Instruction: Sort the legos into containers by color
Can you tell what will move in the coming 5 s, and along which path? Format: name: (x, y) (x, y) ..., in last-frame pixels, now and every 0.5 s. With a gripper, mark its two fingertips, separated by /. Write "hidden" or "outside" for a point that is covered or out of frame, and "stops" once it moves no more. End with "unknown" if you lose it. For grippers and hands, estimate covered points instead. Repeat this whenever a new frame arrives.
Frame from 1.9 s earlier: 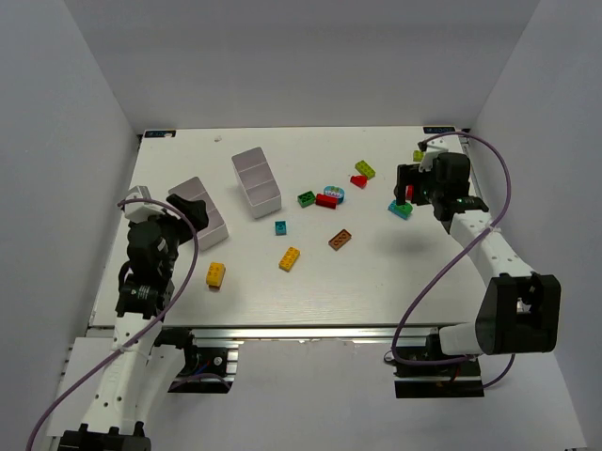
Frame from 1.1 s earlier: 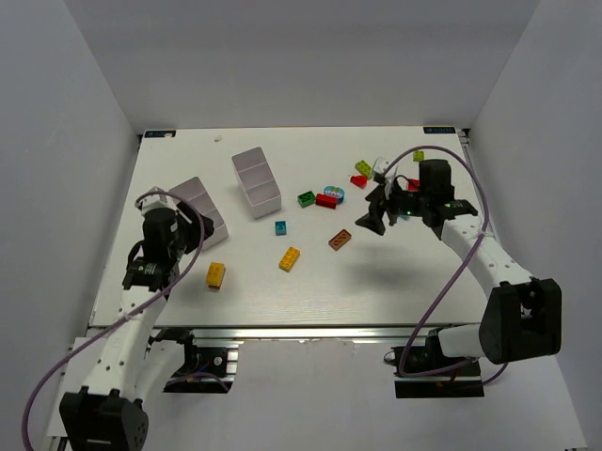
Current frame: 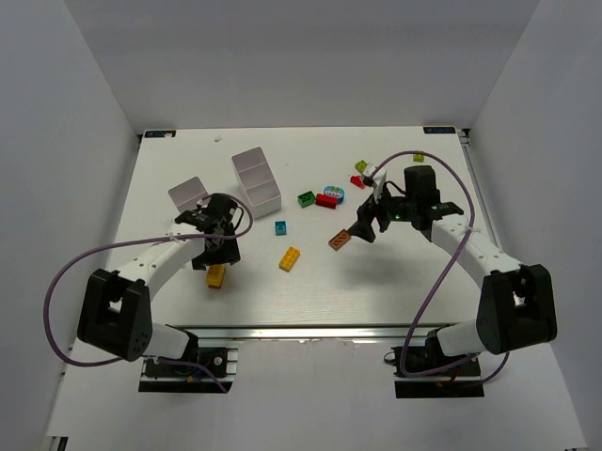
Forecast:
yellow rounded lego brick: (215, 274) (219, 275) (235, 268) (258, 244) (292, 201) (296, 195) (296, 196) (296, 198) (283, 205) hidden hidden
thin brown lego plate: (214, 279) (218, 279) (237, 270) (264, 245) (301, 199) (306, 194) (306, 194) (306, 197) (310, 195) (303, 178) (304, 177)
robot's left gripper: (206, 267)/(230, 263) (210, 269)/(230, 266) (217, 270)/(228, 268) (260, 230)/(269, 227) (286, 196)/(293, 196) (290, 190)/(296, 190) (290, 190)/(296, 190) (289, 192)/(295, 192) (277, 200)/(284, 200) (203, 177)/(214, 172) (170, 181)/(182, 177)
robot's right gripper: (347, 230)/(359, 209) (347, 230)/(360, 210) (347, 230)/(360, 210) (335, 230)/(338, 220) (307, 205)/(306, 201) (303, 198)/(300, 196) (304, 199)/(300, 195) (304, 199)/(301, 199) (308, 199)/(306, 199) (297, 172)/(298, 167) (302, 187)/(306, 180)

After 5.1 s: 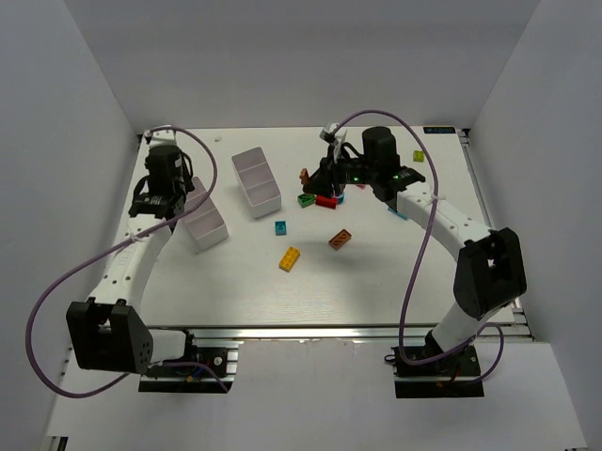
yellow rounded lego brick: hidden (196, 174) (196, 180) (193, 188) (191, 197) (191, 197) (191, 197) (191, 197) hidden hidden hidden
thin brown lego plate: (305, 179) (305, 181) (306, 183) (306, 183) (307, 186) (286, 179) hidden hidden hidden hidden hidden
robot's left gripper: (169, 179)/(182, 176) (189, 167)/(200, 172) (189, 173)/(200, 179) (185, 177)/(195, 183) (176, 171)/(202, 186) (164, 162)/(197, 168) (157, 182)/(192, 182) (160, 191)/(193, 189) (174, 198)/(202, 189) (186, 202)/(211, 194) (187, 208)/(211, 199)
robot's right gripper: (303, 188)/(307, 181) (304, 190)/(308, 183) (304, 192)/(308, 185) (304, 193)/(308, 185) (305, 196)/(308, 187) (276, 184)/(277, 173) (247, 152)/(250, 140) (248, 161)/(252, 147) (274, 182)/(277, 153) (340, 249)/(329, 233) (347, 253)/(334, 235)

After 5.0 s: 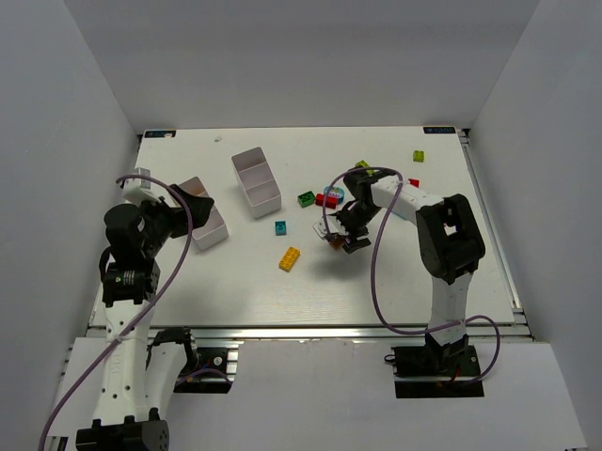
brown rectangular lego: (340, 239) (337, 239) (335, 237) (291, 176) (247, 152) (245, 141) (246, 147) hidden hidden hidden hidden
robot's left gripper: (187, 207)/(211, 199) (188, 211)/(212, 202) (189, 212)/(213, 203) (188, 209)/(212, 202) (189, 210)/(213, 202) (189, 210)/(213, 202) (189, 211)/(214, 203) (194, 211)/(217, 203) (244, 217)/(258, 214) (289, 232)/(311, 237) (287, 245)/(306, 253)
robot's right gripper: (348, 253)/(335, 235) (341, 254)/(329, 239) (339, 248)/(333, 240) (288, 187)/(289, 177) (240, 148)/(246, 142) (239, 141)/(245, 135) (242, 150)/(248, 144) (240, 153)/(250, 143) (266, 148)/(279, 127) (347, 187)/(354, 181) (351, 189)/(359, 182)

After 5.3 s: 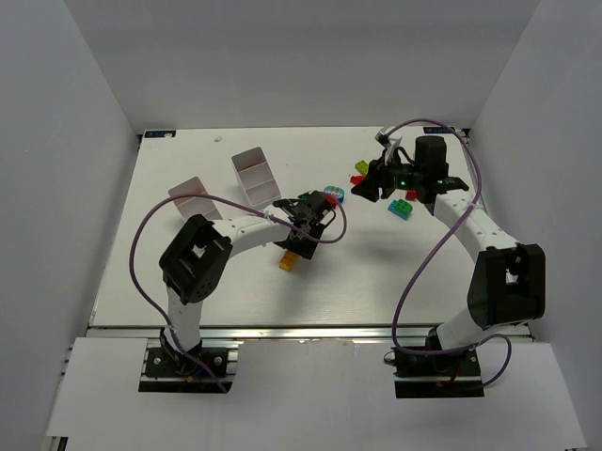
yellow rectangular lego: (290, 258) (291, 259) (240, 209) hidden hidden hidden hidden hidden (196, 193) hidden hidden
robot's left gripper: (286, 247)/(304, 255) (289, 252)/(298, 257) (231, 198)/(243, 194) (161, 189)/(169, 180) (160, 180)/(168, 172) (167, 181)/(175, 172) (168, 186)/(177, 177) (166, 188)/(180, 174) (187, 174)/(190, 171) (197, 200)/(220, 186) (200, 213)/(221, 198)
robot's right gripper: (351, 189)/(359, 182) (352, 189)/(359, 182) (352, 198)/(359, 191) (349, 200)/(356, 192) (348, 199)/(355, 192) (348, 200)/(355, 192) (348, 201)/(355, 193) (348, 201)/(355, 193) (347, 199)/(358, 187) (352, 186)/(370, 171) (373, 172)/(391, 164)

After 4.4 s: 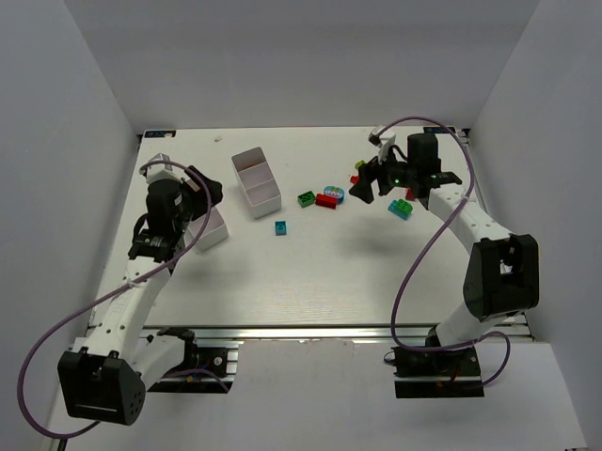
robot's left gripper: (196, 197)/(219, 183) (200, 212)/(221, 197) (202, 214)/(223, 199) (203, 216)/(223, 200) (204, 216)/(224, 201) (208, 216)/(228, 201) (211, 216)/(231, 202) (210, 216)/(230, 202) (211, 218)/(231, 204) (211, 218)/(231, 204) (215, 216)/(234, 202)
robot's right gripper: (350, 191)/(367, 175) (368, 171)/(388, 162) (371, 167)/(388, 161) (361, 167)/(378, 160) (368, 161)/(381, 154) (389, 169)/(403, 158) (388, 203)/(399, 193) (392, 207)/(404, 196) (395, 212)/(405, 201) (397, 213)/(405, 205) (394, 210)/(399, 204)

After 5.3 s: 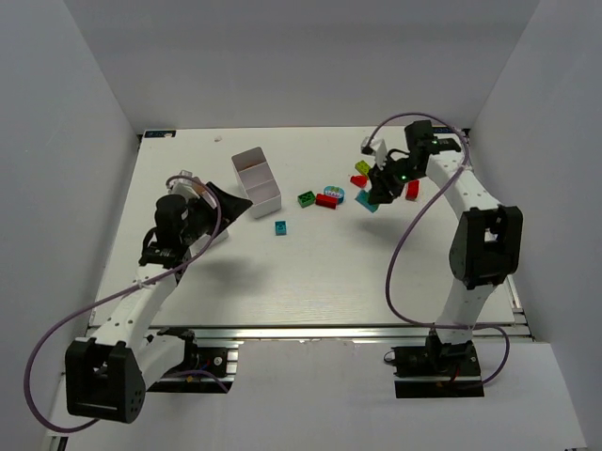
long teal lego brick: (367, 201) (306, 228) (288, 230) (286, 229) (275, 228) (255, 196) hidden hidden (263, 179) (263, 187) (264, 192)
green square lego brick: (373, 197) (311, 223) (293, 223) (292, 221) (295, 218) (309, 207) (315, 211) stops
robot's left gripper: (236, 216)/(251, 203) (266, 221)/(280, 211) (275, 225)/(286, 217) (279, 222)/(284, 218) (267, 223)/(273, 220) (247, 176)/(255, 177) (247, 164)/(254, 169) (258, 164)/(264, 169) (263, 166)/(269, 172) (265, 177)/(270, 182) (265, 180)/(270, 185)
robot's right gripper: (367, 203)/(371, 196) (307, 227)/(307, 218) (291, 228)/(291, 220) (290, 227)/(290, 218) (293, 223)/(295, 215) (305, 211)/(308, 203) (311, 212)/(314, 203) stops

